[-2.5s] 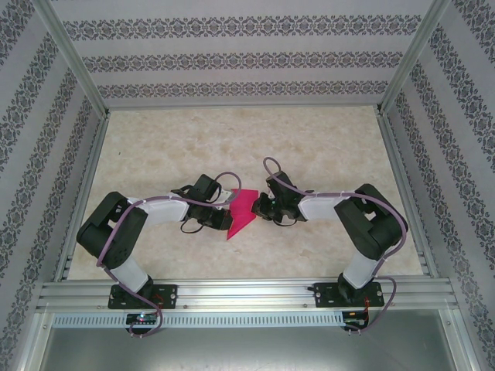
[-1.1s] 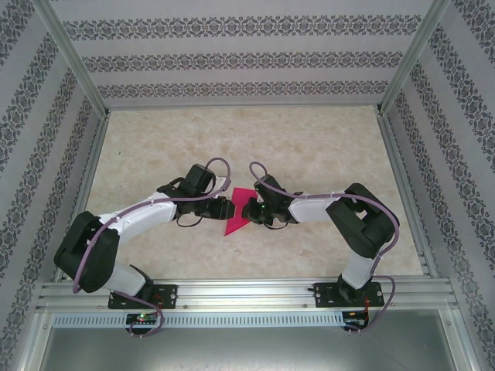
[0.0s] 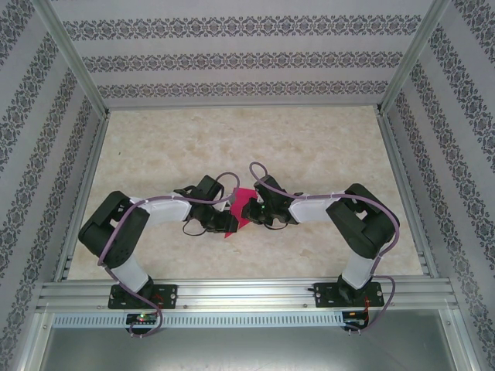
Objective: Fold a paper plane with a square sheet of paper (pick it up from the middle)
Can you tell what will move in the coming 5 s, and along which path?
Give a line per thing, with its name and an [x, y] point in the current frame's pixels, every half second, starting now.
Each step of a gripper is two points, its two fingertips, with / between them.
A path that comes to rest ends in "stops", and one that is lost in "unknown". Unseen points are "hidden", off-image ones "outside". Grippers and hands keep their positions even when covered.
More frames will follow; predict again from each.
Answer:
robot's left gripper: [232, 231]/[237, 231] [231, 232]/[236, 232] [226, 235]/[230, 235] [216, 236]/[222, 236] [231, 228]/[236, 227] [229, 232]/[231, 231] stops
robot's right gripper: [243, 216]/[245, 217] [244, 217]/[245, 217] [244, 217]/[246, 217] [245, 217]/[246, 217] [244, 217]/[246, 217] [244, 212]/[246, 213] [237, 221]/[238, 221] [240, 220]/[242, 220] [254, 211]/[256, 212] [258, 201]/[260, 203] [243, 215]/[245, 215]

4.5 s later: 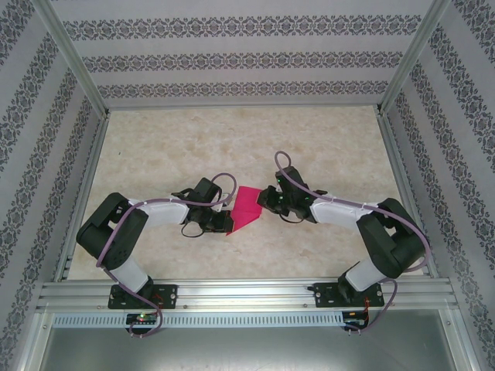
robot's left gripper: [231, 231]/[232, 231] [230, 231]/[232, 230] [239, 220]/[242, 219] [241, 225]/[244, 224] [238, 227]/[240, 227] [232, 231]/[235, 230] [223, 237]/[226, 236] [218, 225]/[223, 224] [231, 214]/[235, 213] stops
robot's right gripper: [258, 201]/[261, 203] [243, 215]/[245, 215] [243, 215]/[245, 215] [244, 214]/[245, 215] [244, 214]/[246, 215] [244, 214]/[245, 215] [244, 215]/[245, 215] [244, 210]/[249, 212] [261, 211]/[269, 215] [254, 211]/[262, 216] [246, 206]/[253, 210]

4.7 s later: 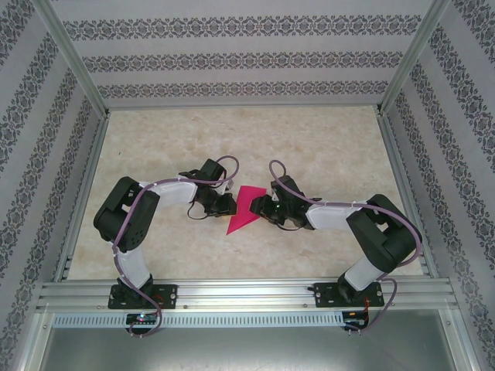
robot's left gripper: [231, 215]/[235, 214] [231, 215]/[235, 214] [228, 210]/[236, 209] [229, 224]/[240, 227] [231, 224]/[241, 229] [232, 222]/[238, 225] [233, 222]/[236, 223] [231, 220]/[236, 222] [229, 220]/[234, 222] stops
robot's right gripper: [250, 209]/[258, 214] [243, 206]/[250, 209] [245, 210]/[248, 211] [245, 210]/[247, 211] [245, 209]/[247, 210] [245, 208]/[247, 210] [244, 207]/[247, 209] [244, 207]/[246, 208] [245, 207]/[245, 207] [244, 206]/[247, 208] [251, 196]/[259, 200]

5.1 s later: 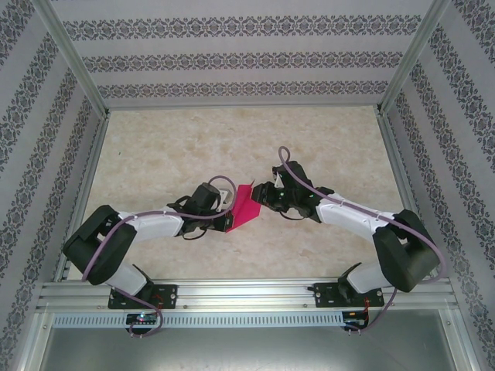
robot's right gripper: [251, 197]/[257, 200] [238, 203]/[241, 204] stops

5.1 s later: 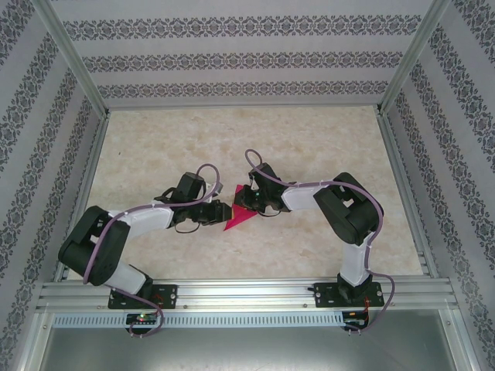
robot's left gripper: [230, 218]/[234, 217] [233, 221]/[237, 219] [232, 223]/[236, 222] [230, 229]/[234, 227] [221, 232]/[225, 231] [232, 221]/[237, 218] [231, 224]/[235, 222] [223, 228]/[228, 226] [233, 219]/[238, 217] [230, 226]/[236, 224] [230, 222]/[236, 220]

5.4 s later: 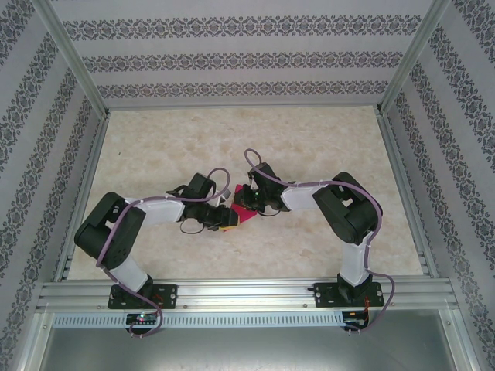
robot's left gripper: [233, 227]/[239, 225] [230, 231]/[235, 229] [226, 224]/[230, 222] [234, 216]/[237, 214] [231, 218]/[232, 217] [230, 217]/[231, 217] [230, 218]/[230, 217] [230, 217]/[230, 217] [230, 218]/[230, 217] [229, 219]/[229, 219] [226, 222]/[227, 222]
robot's right gripper: [234, 204]/[236, 205] [234, 204]/[236, 205] [233, 203]/[236, 204] [233, 202]/[235, 203] [233, 201]/[235, 202] [232, 206]/[233, 207] [237, 202]/[238, 203] [246, 192]/[248, 193] [259, 182]/[261, 184] [248, 180]/[251, 182] [236, 199]/[238, 200]

